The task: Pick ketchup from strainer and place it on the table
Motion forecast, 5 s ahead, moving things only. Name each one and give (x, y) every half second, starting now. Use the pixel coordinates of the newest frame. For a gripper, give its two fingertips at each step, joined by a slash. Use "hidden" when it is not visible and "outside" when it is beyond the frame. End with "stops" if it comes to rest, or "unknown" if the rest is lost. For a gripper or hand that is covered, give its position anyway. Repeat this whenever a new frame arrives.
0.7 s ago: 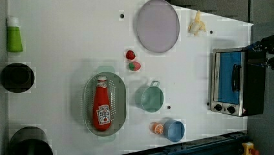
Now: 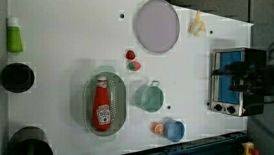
red ketchup bottle: (102, 105) (102, 105) (102, 105) (102, 105) (102, 106) (100, 106) (104, 108) (122, 102) (159, 83) (202, 63) (206, 77)
black robot gripper: (212, 73)/(229, 88) (158, 96)/(170, 106) (106, 116)/(114, 122) (96, 113)/(108, 115) (92, 110)/(108, 111) (93, 108)/(107, 108) (99, 109)/(111, 110) (115, 102)/(129, 103) (153, 82)/(167, 85) (198, 60)/(210, 65) (204, 73)/(214, 79)

